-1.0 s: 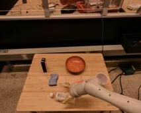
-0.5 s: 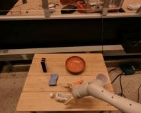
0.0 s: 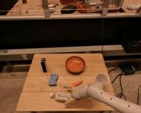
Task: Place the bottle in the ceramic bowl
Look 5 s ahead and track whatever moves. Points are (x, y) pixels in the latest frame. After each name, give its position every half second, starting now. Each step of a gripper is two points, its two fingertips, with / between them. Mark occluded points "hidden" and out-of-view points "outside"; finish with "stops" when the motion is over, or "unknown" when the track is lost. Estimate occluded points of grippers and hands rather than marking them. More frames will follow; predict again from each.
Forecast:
clear plastic bottle with white label: (62, 97) (63, 96) (67, 95) (71, 91) (76, 84) (77, 77) (77, 72) (76, 66) (76, 60) (76, 61) (75, 61)
robot's right gripper: (64, 103)/(66, 89) (66, 98)/(66, 94) (69, 96)/(69, 95) (75, 92)/(76, 91) (80, 85)/(80, 84) (84, 81)/(84, 80) (85, 76)/(86, 75) (85, 68)/(86, 67) (77, 63)/(81, 59) (78, 62)/(79, 62) (78, 63)/(79, 62)

